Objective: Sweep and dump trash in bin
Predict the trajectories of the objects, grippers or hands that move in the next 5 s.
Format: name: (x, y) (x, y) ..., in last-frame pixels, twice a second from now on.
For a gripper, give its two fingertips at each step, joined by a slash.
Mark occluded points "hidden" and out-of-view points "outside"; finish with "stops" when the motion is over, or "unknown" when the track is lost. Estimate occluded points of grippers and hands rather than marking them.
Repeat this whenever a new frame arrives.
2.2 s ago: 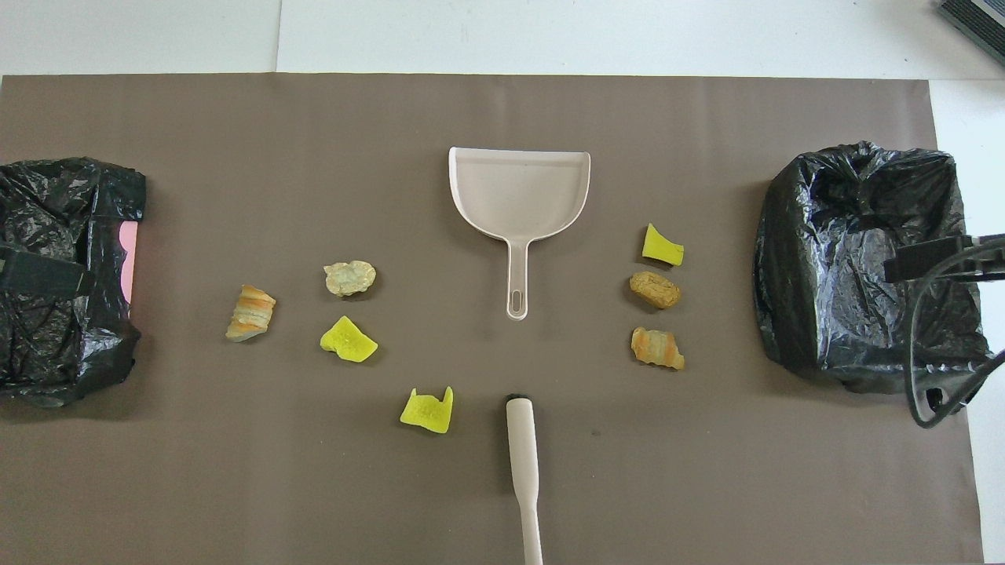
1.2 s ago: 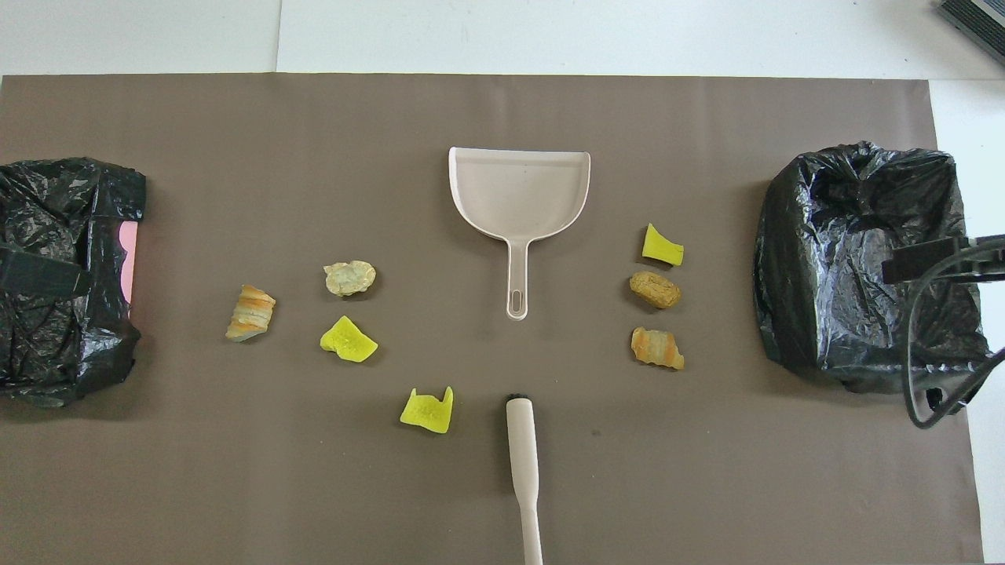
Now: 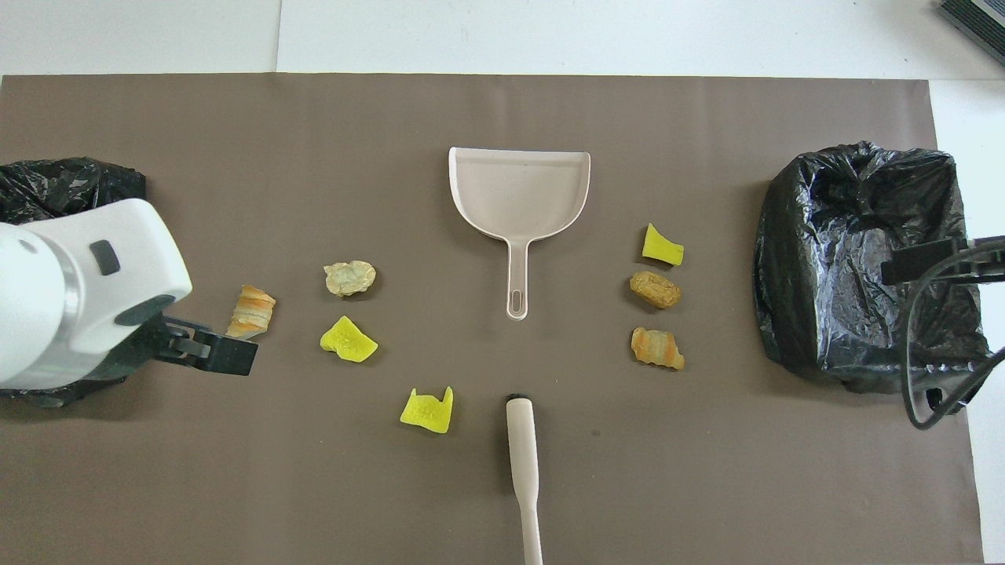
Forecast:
beige hand brush: (526, 483) (526, 483) (526, 483) (526, 483) (526, 483) (530, 485) (523, 476) (465, 441) (388, 382) (292, 322) (207, 315)
yellow notched scrap: (427, 411) (427, 411) hidden (427, 411) (427, 411) (427, 411) (427, 411) (410, 404) (380, 393) (362, 386) (361, 385)
robot's left gripper: (281, 368)/(195, 346) (437, 442)/(359, 424) (530, 519)/(460, 504) (563, 539)/(500, 528) (562, 549)/(504, 539) (542, 541)/(523, 538) (501, 511)/(483, 509) (434, 464)/(416, 463) (370, 394)/(352, 394) (249, 349)/(230, 350) (167, 352)/(148, 355)
robot's right gripper: (980, 271)/(889, 272) (979, 272)/(888, 273) (978, 275)/(887, 276) (977, 275)/(886, 277) (977, 276)/(886, 277) (977, 276)/(886, 278) (970, 277)/(880, 279) (859, 261)/(776, 262) (679, 247)/(612, 241) (567, 247)/(508, 239) (541, 274)/(483, 270)

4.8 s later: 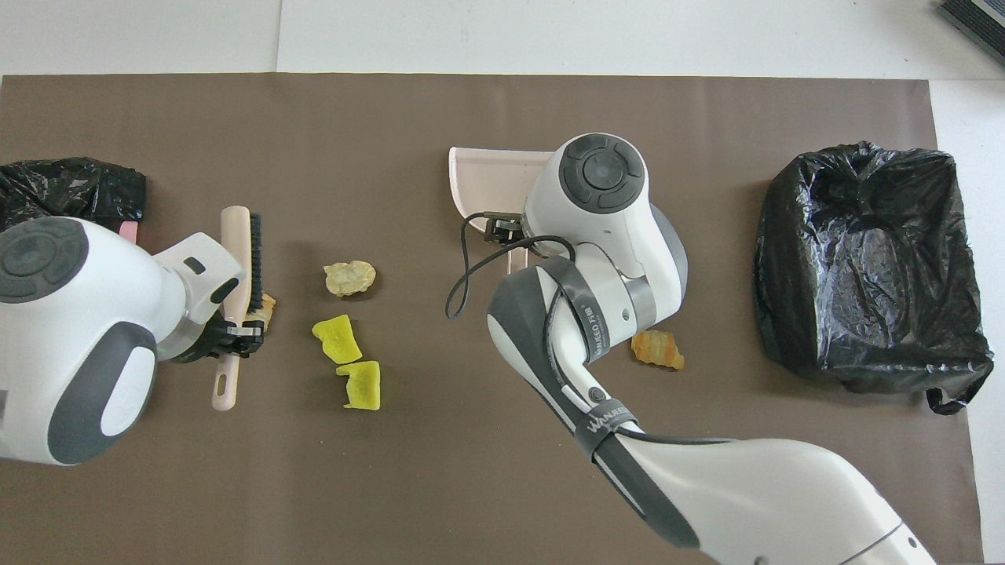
beige dustpan: (520, 209) (520, 209) (521, 206) (515, 190) (530, 244) (522, 329) (491, 366) (470, 368) (463, 366) stops
beige hand brush: (234, 303) (175, 329) (225, 344) (277, 353) (260, 331) (261, 325) (271, 327) (295, 334) (364, 365) (403, 384) (373, 369)
striped croissant piece: (251, 314) (251, 314) (273, 313) (320, 320) (330, 322) (330, 322) (330, 322) (339, 326) (400, 350) (453, 369) (452, 361)
pale pastry piece: (349, 278) (349, 278) (349, 278) (349, 278) (349, 278) (349, 278) (349, 278) (358, 282) (422, 318) (483, 349) (486, 340)
yellow diamond-shaped scrap: (336, 337) (336, 337) (336, 337) (362, 345) (367, 347) (367, 347) (367, 347) (376, 352) (428, 380) (475, 404) (474, 400)
yellow notched scrap: (361, 385) (361, 385) (361, 385) (373, 397) (375, 400) (375, 400) (375, 400) (377, 402) (405, 407) (427, 408) (422, 398)
robot's left gripper: (184, 343)/(165, 346) (185, 378)/(167, 380) (246, 390)/(228, 389) (281, 394)/(264, 393) (252, 371)/(235, 371) (262, 367)/(245, 366) (266, 368)/(250, 367) (310, 383)/(294, 380) (397, 429)/(381, 424) (403, 424)/(386, 421) (375, 411)/(358, 413)
robot's right gripper: (539, 265)/(481, 260) (538, 274)/(491, 271) (528, 267)/(509, 266) (565, 247)/(546, 254) (614, 294)/(599, 310) (619, 342)/(614, 363) (577, 380)/(573, 400) (550, 382)/(545, 401) (550, 382)/(545, 401) (550, 382)/(545, 401) (561, 371)/(554, 390)

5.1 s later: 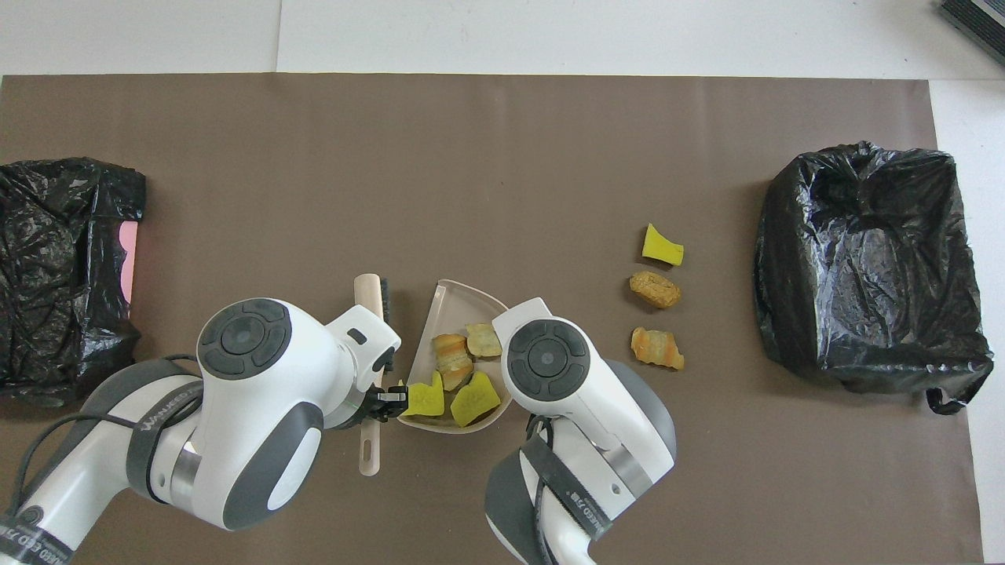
beige dustpan: (466, 359) (569, 297) (817, 246) (955, 254) (967, 260) (964, 271) (979, 261) (996, 251) (974, 247) (899, 223) (769, 199)
beige hand brush: (371, 369) (392, 401) (468, 483) (483, 506) stops
striped croissant piece: (452, 359) (548, 297) (783, 246) (920, 254) (913, 265) (872, 283) (875, 284) (878, 282) (878, 282) hidden (878, 282)
pale pastry piece: (487, 339) (594, 277) (835, 230) (974, 232) (954, 229) (883, 241) (840, 234) (840, 234) (840, 234) (840, 234) hidden
yellow diamond-shaped scrap: (474, 399) (575, 344) (807, 301) (955, 301) (964, 299) (952, 303) (964, 297) (955, 302) (928, 317) hidden hidden
yellow notched scrap: (422, 397) (511, 337) (742, 285) (886, 298) (890, 311) (861, 322) stops
robot's left gripper: (373, 412)/(355, 414) (413, 446)/(395, 449) (482, 538)/(464, 541) outside (496, 561)/(479, 563) (512, 540)/(469, 545) (466, 412)/(396, 411) (293, 292)/(208, 285) (151, 283)/(51, 272) (102, 277)/(3, 259) (95, 280)/outside
robot's right gripper: (566, 367)/(560, 386) (691, 322)/(683, 343) (938, 291)/(929, 313) outside outside outside outside outside outside outside (863, 242)/(845, 263)

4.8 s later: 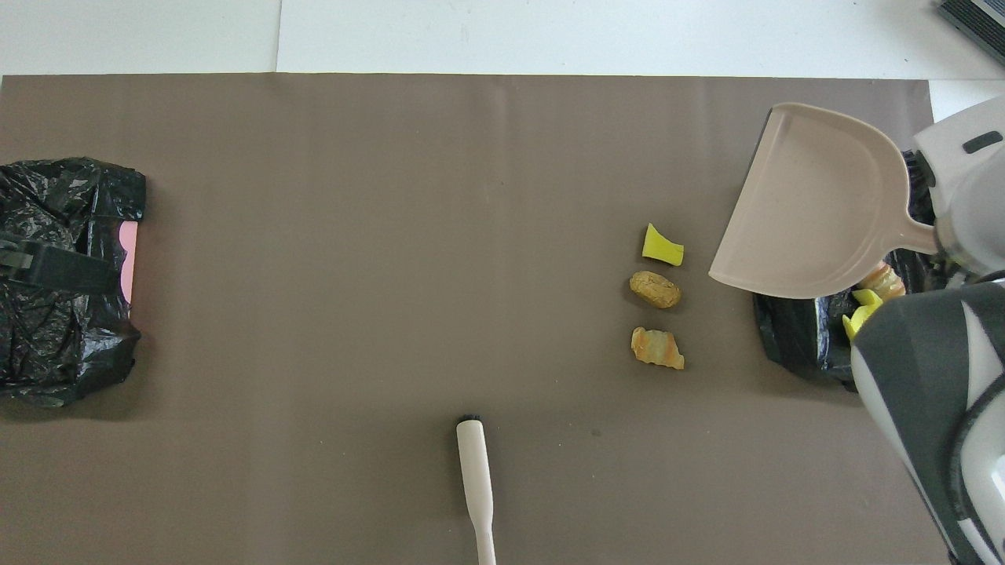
beige dustpan: (829, 206) (699, 191) (584, 184) (493, 190) (464, 198) (462, 206) stops
robot's left gripper: (101, 280)/(1, 261) (56, 281)/outside (50, 283)/outside (45, 285)/outside (28, 284)/outside (26, 284)/outside (26, 284)/outside (33, 290)/outside (193, 279)/(98, 264) (377, 276)/(304, 264) (461, 287)/(399, 281)
robot's right gripper: (953, 230)/(940, 256) (769, 261)/(747, 276) (614, 260)/(592, 264) (496, 266)/(476, 267) (470, 266)/(451, 267) (476, 276)/(454, 276) (497, 274)/(436, 275) (524, 358)/(455, 363) (525, 504)/(457, 520) (520, 537)/(459, 558) (516, 553)/outside

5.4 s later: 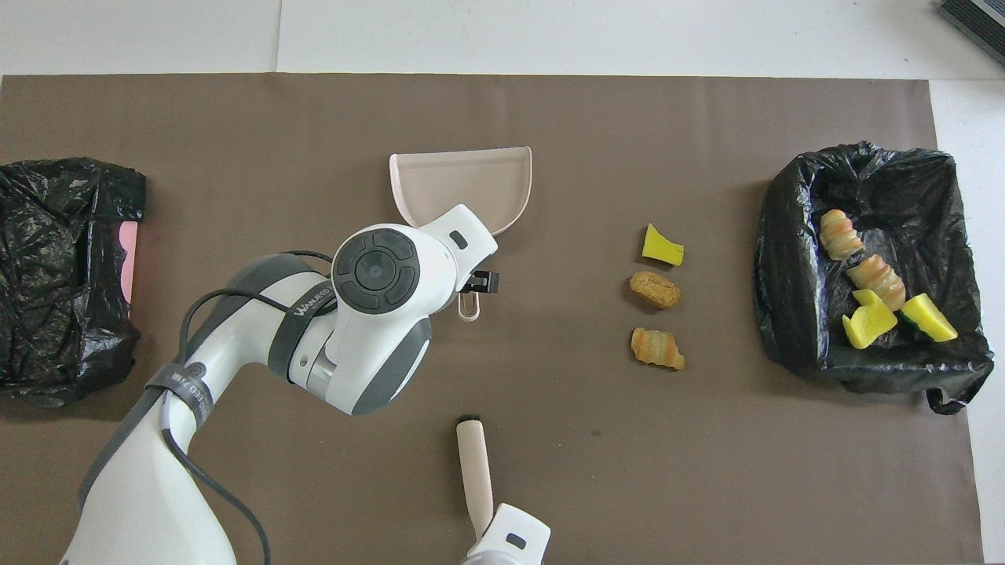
beige dustpan: (462, 209) (462, 209) (464, 202) (468, 186) (467, 211) (480, 261) (482, 296) stops
beige hand brush: (479, 502) (484, 494) (544, 449) (655, 377) (733, 322) (702, 317) (639, 332) (576, 347) (567, 346) (664, 345) (686, 376)
yellow triangular scrap: (661, 246) (661, 246) (661, 246) (661, 246) (661, 246) (652, 246) (610, 245) (568, 249) stops
brown oval nugget: (655, 289) (655, 289) (655, 289) (655, 289) (655, 289) (646, 290) (608, 296) (534, 309) (475, 311) stops
robot's left gripper: (475, 277)/(416, 272) (488, 284)/(431, 279) (471, 273)/(451, 270) (454, 249)/(434, 245) (423, 272)/(408, 259) (402, 298)/(394, 279) (401, 326)/(396, 307) stops
robot's right gripper: (508, 554)/outside (497, 547)/(480, 552) (560, 502)/(542, 505) (668, 417)/(649, 417) (757, 356)/(739, 357) (712, 352)/(696, 354) (654, 371)/(637, 373) (582, 393)/(566, 394) (555, 384)/(538, 384) (680, 378)/(662, 377) (724, 447)/(706, 445)

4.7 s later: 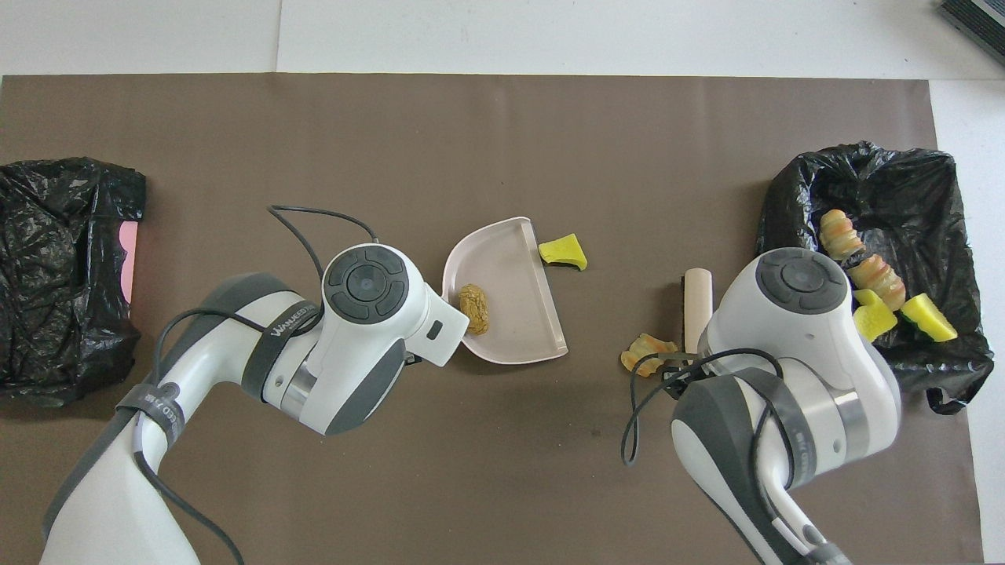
beige dustpan: (488, 297) (488, 297) (488, 297) (486, 297) (485, 294) (484, 290) (483, 289) (480, 290) (471, 287) (437, 271) (314, 242)
beige hand brush: (699, 361) (678, 386) (628, 378) (556, 370) (557, 345) (623, 298) (634, 279) (591, 308) (572, 329) (623, 352) (589, 396)
yellow triangular scrap: (562, 251) (562, 251) (562, 251) (562, 251) (562, 251) (562, 251) (562, 251) (522, 271) (479, 274) (445, 256) (321, 227)
brown oval nugget: (473, 309) (472, 309) (471, 309) (470, 309) (469, 308) (467, 307) (466, 306) (465, 307) (456, 304) (419, 287) (290, 259)
golden croissant piece: (647, 353) (638, 356) (600, 347) (557, 346) (534, 341) (530, 333) (529, 331) hidden (509, 332) (471, 317) (345, 296)
robot's left gripper: (407, 326)/(402, 307) (406, 327)/(401, 308) (406, 327)/(401, 308) (404, 326)/(399, 307) (404, 327)/(399, 307) (405, 327)/(398, 308) (404, 329)/(397, 310) (401, 331)/(394, 313) (400, 331)/(393, 312) (363, 310)/(357, 291) (209, 270)/(204, 248)
robot's right gripper: (706, 400)/(688, 399) (712, 449)/(695, 447) (637, 422)/(620, 420) (547, 418)/(531, 417) (551, 405)/(533, 404) (659, 339)/(642, 345) (675, 295)/(660, 304) (609, 347)/(595, 355) (589, 368)/(574, 376) (661, 397)/(641, 400) (604, 456)/(585, 458)

